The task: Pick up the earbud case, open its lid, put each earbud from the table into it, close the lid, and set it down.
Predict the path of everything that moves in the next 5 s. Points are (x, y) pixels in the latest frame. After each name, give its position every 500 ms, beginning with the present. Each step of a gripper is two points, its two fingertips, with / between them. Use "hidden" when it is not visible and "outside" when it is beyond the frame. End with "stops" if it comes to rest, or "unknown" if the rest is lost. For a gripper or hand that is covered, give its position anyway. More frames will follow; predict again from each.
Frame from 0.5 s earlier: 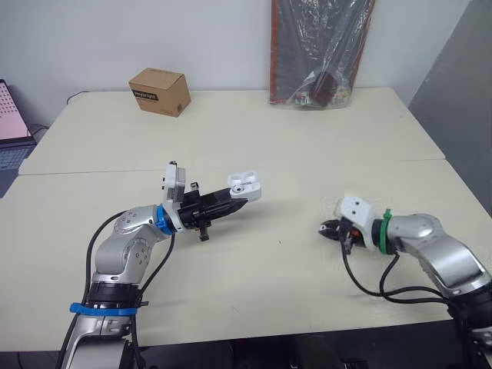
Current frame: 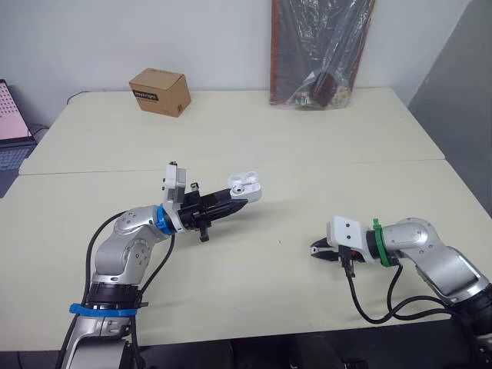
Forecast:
white earbud: (315, 250) (320, 255) (325, 259) hidden hidden hidden hidden hidden hidden hidden (287, 184)
right gripper: (311, 254)/(311, 246) (316, 262)/(312, 244) (322, 269)/(314, 242) (324, 273)/(316, 242) (323, 275)/(316, 244) (323, 278)/(317, 245) (322, 272)/(318, 250) (321, 266)/(319, 256) (321, 259)/(320, 252) (309, 232)/(311, 226) (289, 200)/(294, 194)

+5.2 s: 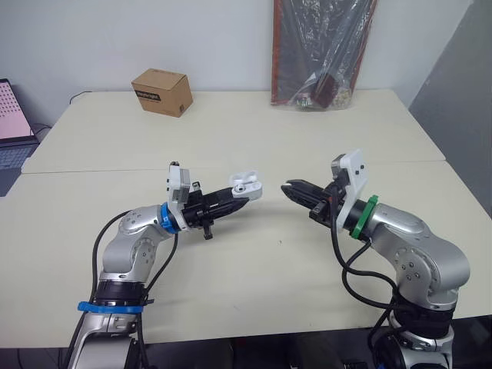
white earbud case: (246, 187) (249, 185) (251, 183) (251, 181) (251, 178) (251, 180) (250, 183) (249, 185) (248, 188) (247, 193) (247, 202)
white earbud: (287, 184) (272, 176) (258, 168) (257, 171) (257, 173) (256, 177) (256, 181) hidden hidden hidden hidden
left gripper: (249, 199)/(243, 188) (251, 197)/(245, 186) (254, 195)/(248, 184) (254, 193)/(248, 182) (255, 190)/(248, 180) (254, 193)/(247, 182) (252, 196)/(246, 184) (251, 198)/(245, 186) (249, 198)/(244, 188) (249, 200)/(244, 192) (251, 209)/(242, 200)
right gripper: (281, 187)/(286, 181) (266, 179)/(272, 172) (251, 171)/(258, 163) (251, 173)/(258, 163) (251, 176)/(259, 164) (254, 172)/(260, 163) (258, 167)/(261, 163) (264, 170)/(266, 167) (272, 177)/(274, 175) (281, 188)/(283, 186) (290, 205)/(292, 202)

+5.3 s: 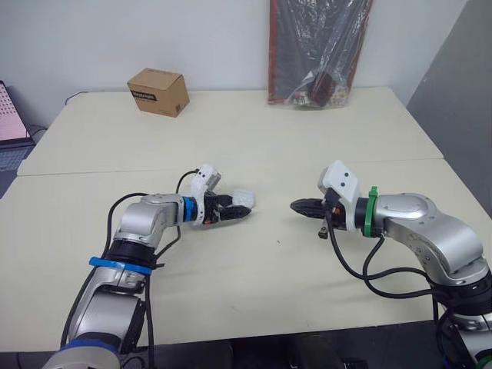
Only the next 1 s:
left gripper: (251, 211)/(236, 198) (221, 221)/(202, 206) (199, 249)/(175, 234)
right gripper: (290, 206)/(291, 203) (288, 214)/(289, 211) (294, 238)/(296, 235)

